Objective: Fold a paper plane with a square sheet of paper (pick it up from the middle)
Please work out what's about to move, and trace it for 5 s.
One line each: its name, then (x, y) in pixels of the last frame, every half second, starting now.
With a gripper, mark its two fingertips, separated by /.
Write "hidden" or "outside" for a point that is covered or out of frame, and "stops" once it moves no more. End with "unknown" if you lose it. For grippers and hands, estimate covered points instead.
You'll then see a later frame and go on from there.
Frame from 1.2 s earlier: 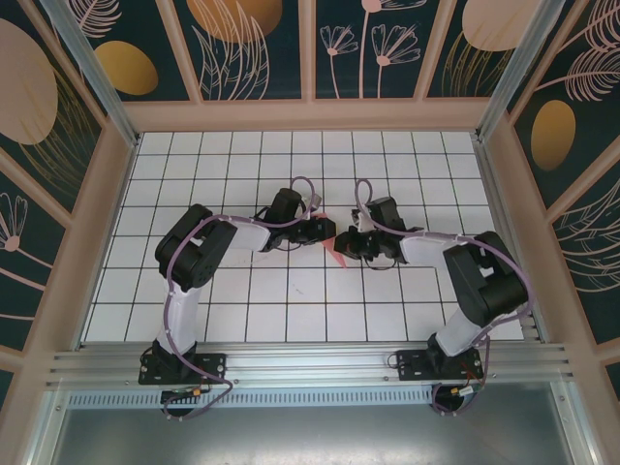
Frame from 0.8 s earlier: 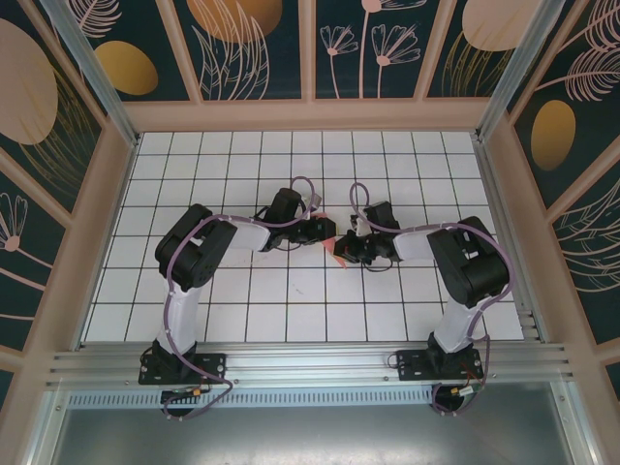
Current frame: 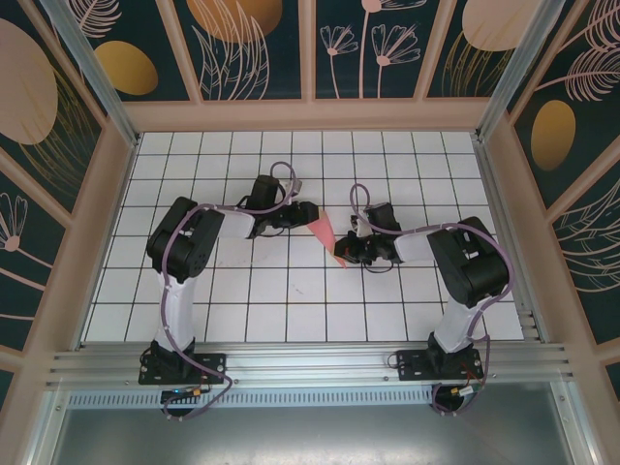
robot's left gripper: (311, 217)/(320, 215) (294, 200)/(304, 196) (301, 227)/(310, 222) (305, 234)/(314, 227) (304, 235)/(313, 229) (288, 229)/(299, 222) (275, 234)/(287, 227) (275, 235)/(287, 228) (272, 233)/(285, 226) (261, 228)/(276, 222) (227, 221)/(251, 213)
robot's right gripper: (334, 254)/(334, 254) (334, 254)/(334, 254) (339, 226)/(346, 229) (332, 239)/(341, 241) (324, 247)/(329, 247) (325, 236)/(325, 236) (325, 240)/(331, 240) (324, 241)/(328, 241) (324, 241)/(327, 241) (320, 239)/(332, 237) (334, 189)/(355, 189)

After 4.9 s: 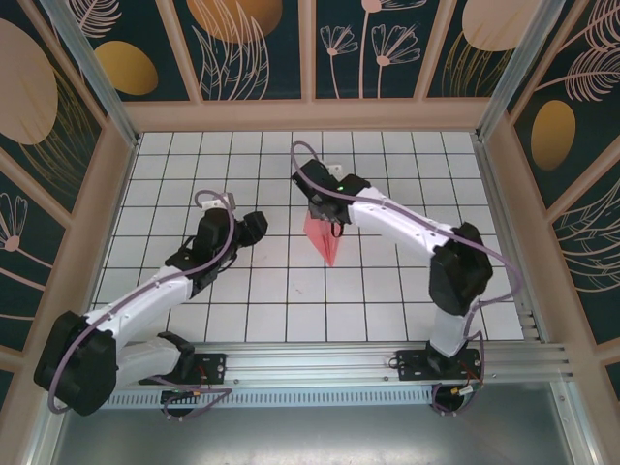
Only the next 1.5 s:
robot's left gripper: (242, 224)/(261, 217) (163, 230)/(198, 217) (161, 224)/(196, 215) (158, 217)/(193, 209)
robot's right gripper: (322, 206)/(339, 205) (429, 210)/(462, 220) (419, 214)/(452, 220) (418, 209)/(451, 214)

